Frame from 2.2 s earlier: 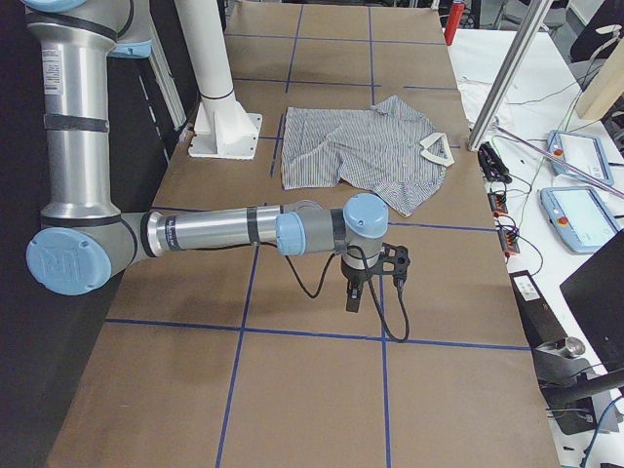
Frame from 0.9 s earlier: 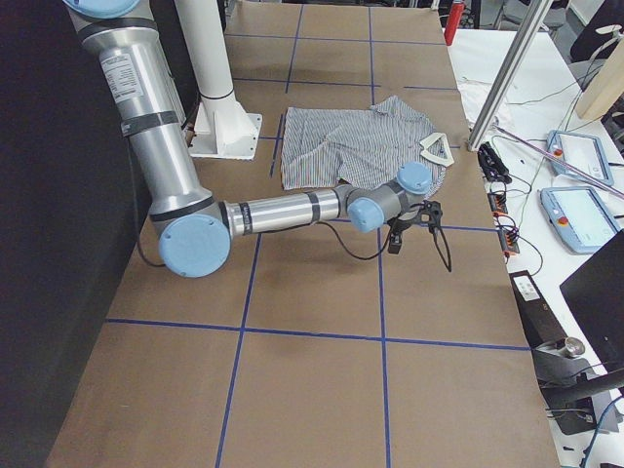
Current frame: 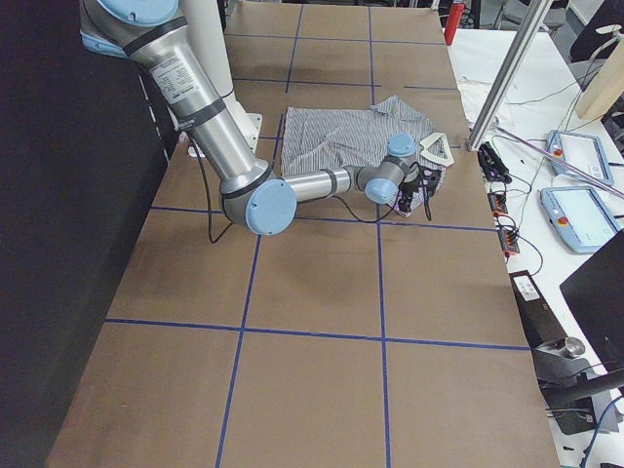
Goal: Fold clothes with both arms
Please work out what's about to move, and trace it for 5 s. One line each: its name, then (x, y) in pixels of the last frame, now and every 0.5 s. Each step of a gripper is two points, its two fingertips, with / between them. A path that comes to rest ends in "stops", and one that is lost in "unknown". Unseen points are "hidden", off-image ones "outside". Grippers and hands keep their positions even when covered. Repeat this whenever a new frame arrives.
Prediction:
robot's left gripper: (363, 2)/(356, 8) (362, 4)/(355, 8) (362, 4)/(355, 8) (362, 4)/(355, 8) (363, 3)/(355, 7) (362, 4)/(355, 7) (363, 3)/(356, 6) (371, 11)/(364, 14) (382, 49)/(381, 54) (392, 79)/(393, 86) (390, 89)/(392, 96)
robot's right gripper: (416, 192)/(408, 211) (418, 199)/(411, 216) (415, 207)/(410, 221) (412, 213)/(410, 218) (408, 205)/(408, 205) (404, 175)/(404, 175) (413, 163)/(413, 163) (413, 151)/(408, 163) (400, 136)/(393, 155) (381, 131)/(374, 153) (379, 131)/(373, 153)

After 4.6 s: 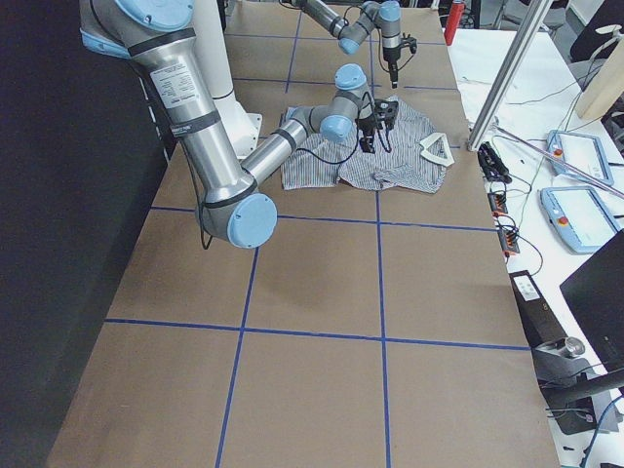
robot's left gripper: (392, 82)/(394, 89) (390, 91)/(391, 98) (393, 95)/(393, 101) (393, 96)/(394, 101) (394, 98)/(394, 100) (403, 98)/(403, 98) (402, 109)/(402, 110) (404, 116)/(404, 116) (404, 115)/(405, 121) (383, 105)/(382, 112) (363, 99)/(363, 104)
robot's right gripper: (380, 130)/(373, 152) (379, 131)/(373, 153) (379, 132)/(373, 153) (379, 132)/(373, 154) (379, 134)/(373, 155) (379, 134)/(373, 156) (379, 135)/(372, 156) (379, 135)/(372, 156) (377, 136)/(371, 157) (362, 136)/(353, 156) (315, 158)/(302, 173)

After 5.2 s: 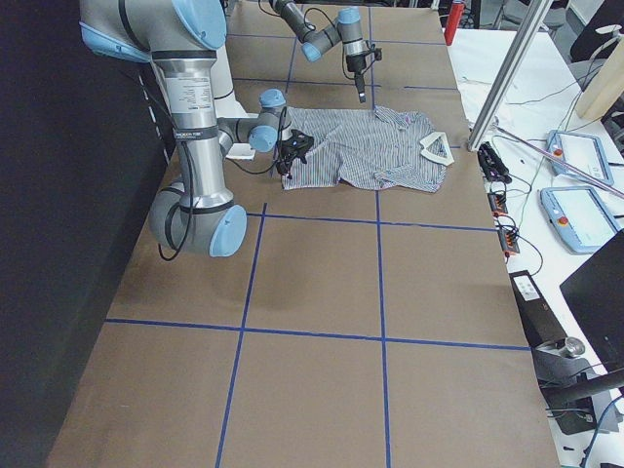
striped polo shirt: (365, 149) (365, 149) (365, 149) (365, 149) (365, 149) (365, 149) (365, 149) (365, 149) (365, 149) (358, 147) (351, 146)
robot's left gripper: (362, 100)/(363, 104) (361, 101)/(362, 105) (361, 101)/(362, 105) (360, 101)/(362, 105) (359, 101)/(361, 104) (321, 103)/(322, 107) (301, 101)/(301, 108) (292, 105)/(293, 111) (290, 109)/(290, 111) (285, 106)/(285, 106) (273, 96)/(273, 96)
robot's right gripper: (304, 164)/(291, 178) (293, 177)/(280, 189) (291, 183)/(282, 190) (286, 185)/(286, 185) (286, 183)/(286, 183) (286, 179)/(286, 179) (286, 179)/(286, 179) (286, 179)/(286, 179) (286, 179)/(286, 179) (281, 175)/(281, 175) (271, 166)/(271, 166)

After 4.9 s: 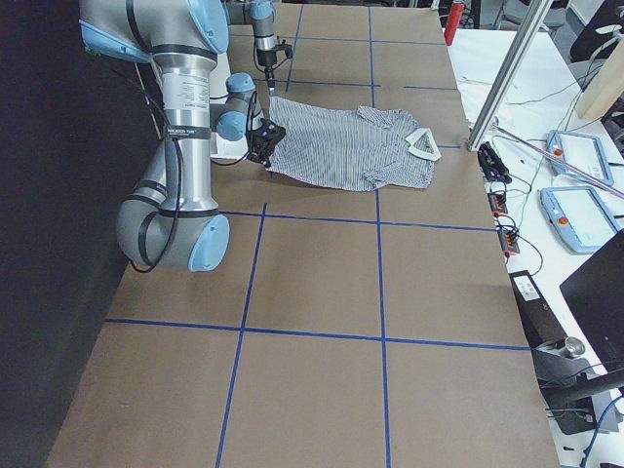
striped polo shirt: (349, 145) (361, 147) (374, 149) (384, 149) stops
robot's left gripper: (273, 97)/(273, 97) (301, 93)/(301, 93) (351, 94)/(351, 94) (377, 86)/(377, 86) (395, 92)/(395, 92) (402, 98)/(402, 98) (402, 99)/(403, 100) (403, 98)/(404, 100) (404, 95)/(405, 97) stops
robot's right gripper: (269, 167)/(269, 167) (304, 157)/(304, 157) (362, 164)/(362, 164) (396, 166)/(396, 166) (415, 171)/(415, 171) (421, 177)/(421, 177) (421, 172)/(419, 174) (416, 164)/(410, 174) (409, 169)/(403, 179) (404, 176)/(403, 179) (403, 176)/(403, 176)

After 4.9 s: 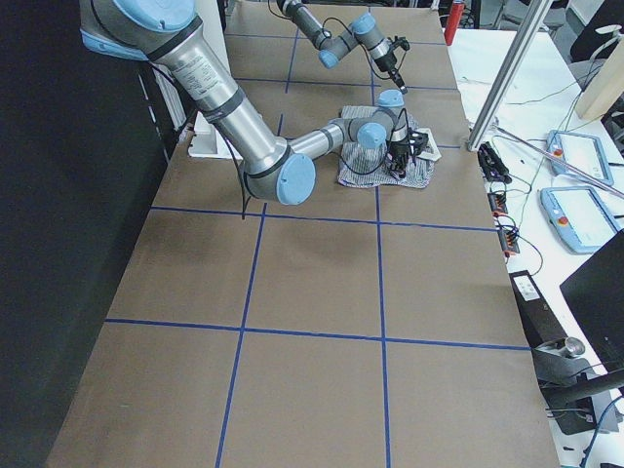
robot's left gripper: (404, 93)/(406, 95) (405, 92)/(406, 94) (404, 91)/(405, 92) (404, 90)/(405, 92) (404, 90)/(405, 92) (403, 89)/(405, 90) (403, 88)/(404, 90) (403, 88)/(404, 89) (400, 78)/(402, 79) (402, 67)/(403, 68) (402, 66)/(404, 67)
robot's right gripper: (403, 177)/(403, 177) (405, 172)/(404, 174) (409, 169)/(401, 181) (407, 175)/(404, 182) (405, 180)/(405, 180) (415, 171)/(415, 171) (424, 174)/(424, 174) (427, 175)/(425, 179) (419, 161)/(412, 173) (377, 164)/(366, 176) (359, 171)/(348, 183)

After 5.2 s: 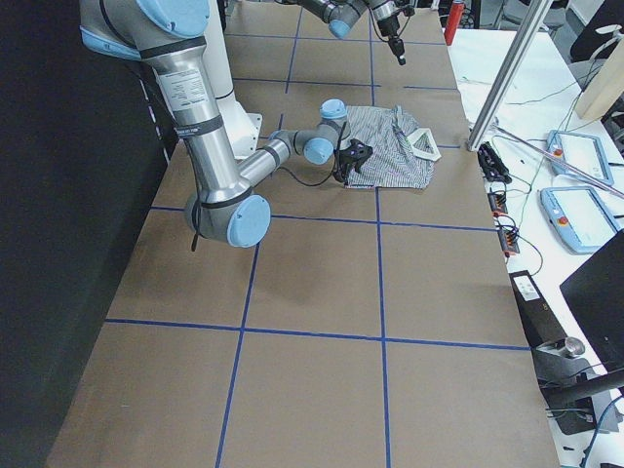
striped polo shirt: (388, 148) (388, 148) (383, 149) (372, 151) (344, 157) (316, 164) (297, 168) stops
robot's left gripper: (402, 66)/(404, 66) (402, 65)/(404, 66) (402, 65)/(404, 66) (402, 66)/(403, 66) (395, 74)/(396, 74) (370, 90)/(372, 90) (334, 99)/(336, 102) (313, 111)/(314, 116) (309, 113)/(310, 119) (309, 115)/(310, 120) (310, 118)/(310, 119)
robot's right gripper: (358, 173)/(347, 185) (357, 178)/(347, 188) (353, 181)/(353, 181) (321, 164)/(321, 164) (258, 150)/(257, 150) (246, 139)/(236, 147) (310, 122)/(294, 136) (340, 121)/(325, 138) (343, 125)/(328, 142) stops

